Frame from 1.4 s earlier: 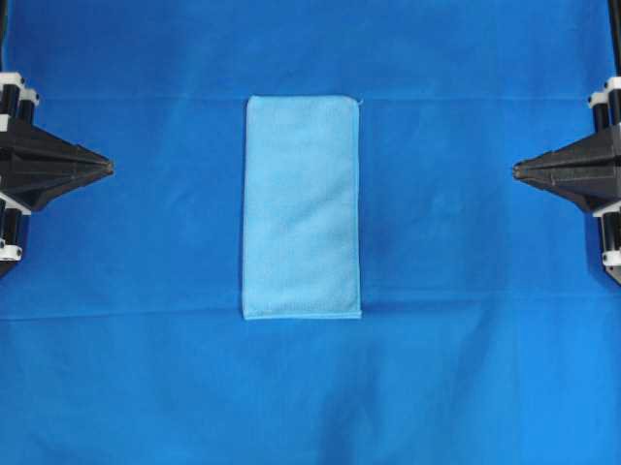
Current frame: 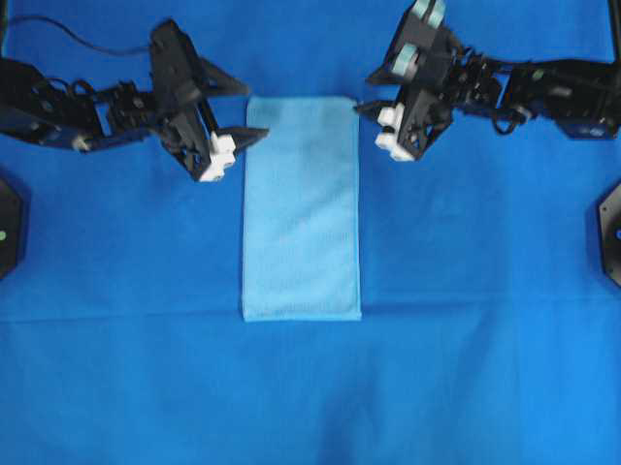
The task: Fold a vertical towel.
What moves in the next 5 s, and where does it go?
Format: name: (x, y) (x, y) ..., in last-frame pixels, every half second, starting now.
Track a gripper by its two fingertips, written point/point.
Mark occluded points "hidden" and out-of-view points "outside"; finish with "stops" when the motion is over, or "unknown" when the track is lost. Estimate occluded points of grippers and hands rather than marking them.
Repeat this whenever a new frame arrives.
light blue towel: (302, 207) (302, 207) (302, 206) (304, 197) (311, 168) (311, 162) (311, 199) (310, 212) stops
robot's left gripper: (249, 87)/(270, 136) (250, 85)/(273, 129) (262, 108)/(266, 115) (265, 95)/(268, 102) (267, 69)/(271, 77) (264, 62)/(268, 71) (260, 137)/(262, 147) (265, 218)/(265, 227) (265, 237)/(265, 247) (268, 224)/(264, 274) (257, 250)/(248, 300)
robot's right gripper: (351, 117)/(371, 70) (337, 123)/(356, 79) (343, 111)/(350, 95) (344, 106)/(351, 89) (352, 70)/(361, 54) (354, 56)/(363, 38) (364, 136)/(369, 115) (368, 206)/(370, 186) (363, 237)/(364, 217) (359, 259)/(363, 204) (371, 278)/(371, 218)

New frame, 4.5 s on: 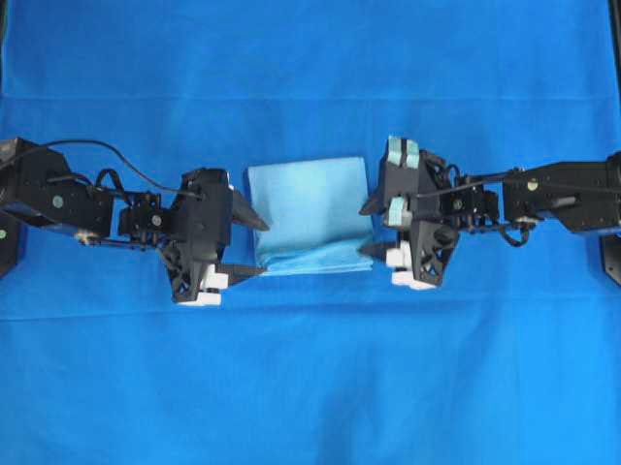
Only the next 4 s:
robot's left gripper: (268, 225)/(264, 274) (256, 250)/(247, 300) (200, 210)/(188, 270) (97, 170)/(88, 230) (81, 177)/(72, 234) stops
robot's right gripper: (359, 260)/(363, 204) (371, 278)/(371, 217) (428, 251)/(422, 175) (524, 220)/(521, 145) (524, 219)/(524, 153) stops

